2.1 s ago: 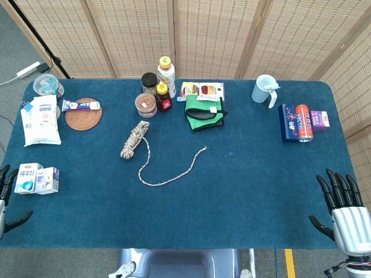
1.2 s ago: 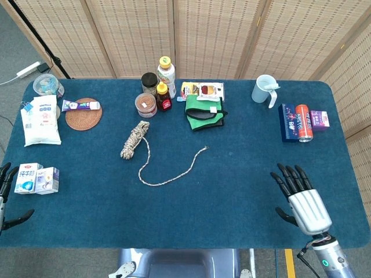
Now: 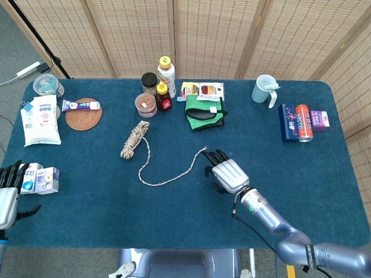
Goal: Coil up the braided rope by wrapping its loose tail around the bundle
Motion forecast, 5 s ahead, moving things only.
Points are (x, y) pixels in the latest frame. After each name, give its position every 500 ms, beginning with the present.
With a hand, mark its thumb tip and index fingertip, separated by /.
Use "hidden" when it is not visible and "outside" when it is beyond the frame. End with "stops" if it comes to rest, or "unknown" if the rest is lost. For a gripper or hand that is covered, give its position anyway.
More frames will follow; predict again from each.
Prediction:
left robot hand: (41, 205)/(28, 164) (41, 206)/(30, 164) (41, 206)/(30, 164) (40, 206)/(29, 164) (40, 205)/(29, 164) (40, 205)/(28, 164) (40, 205)/(28, 164) (40, 205)/(29, 164) (41, 205)/(30, 164) (51, 196)/(42, 155) (77, 173)/(73, 131)
right robot hand: (214, 185)/(206, 175) (207, 182)/(199, 169) (196, 181)/(190, 171) (188, 179)/(184, 170) (185, 178)/(181, 170) (182, 176)/(179, 169) (182, 175)/(180, 171) (182, 176)/(181, 172) (182, 176)/(181, 173) (190, 174)/(188, 171) (205, 166)/(204, 162)

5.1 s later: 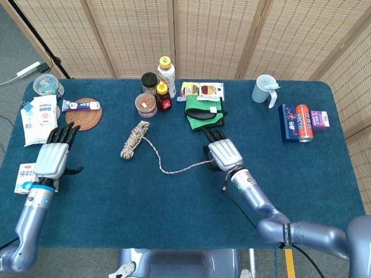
braided rope bundle with tail: (147, 146) (149, 144) (151, 143) (151, 141) (151, 142) (153, 144) (155, 145) (163, 149) (173, 156) (177, 161) (180, 164)
left robot hand: (83, 167)/(79, 126) (121, 156)/(121, 118) (135, 158)/(135, 121) (136, 155)/(134, 120) (136, 155)/(132, 121) (136, 154)/(135, 131) (137, 152)/(140, 135) (144, 154)/(152, 136) (157, 160)/(167, 144) (165, 168)/(175, 153) (167, 173)/(178, 159)
right robot hand: (208, 164)/(207, 160) (222, 159)/(221, 155) (227, 158)/(226, 154) (229, 157)/(229, 153) (231, 156)/(230, 152) (232, 155)/(232, 151) (232, 158)/(231, 154) (223, 159)/(222, 155) (209, 149)/(210, 145) (205, 127)/(207, 123) (216, 120)/(217, 115)

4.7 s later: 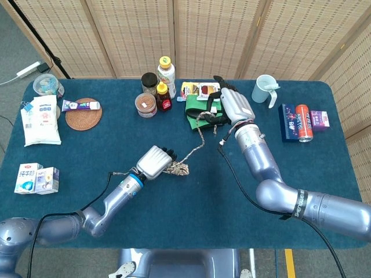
braided rope bundle with tail: (177, 162) (182, 165) (185, 156) (191, 147) (197, 143) (202, 147) (202, 154) (201, 159) (199, 158) (197, 161) (198, 163)
left robot hand: (166, 171)/(176, 157) (168, 173)/(180, 160) (176, 163)/(186, 147) (181, 153)/(189, 135) (187, 147)/(195, 128) (192, 149)/(202, 132) (194, 157)/(203, 142) (193, 163)/(203, 148) (190, 163)/(200, 149) (187, 166)/(198, 153) (186, 168)/(198, 155)
right robot hand: (206, 116)/(208, 112) (221, 123)/(223, 118) (222, 138)/(223, 134) (220, 158)/(220, 153) (216, 178)/(216, 174) (209, 191)/(208, 186) (197, 183)/(196, 178) (191, 169)/(191, 164) (201, 142)/(202, 137) (214, 128)/(215, 123) (223, 129)/(225, 124)

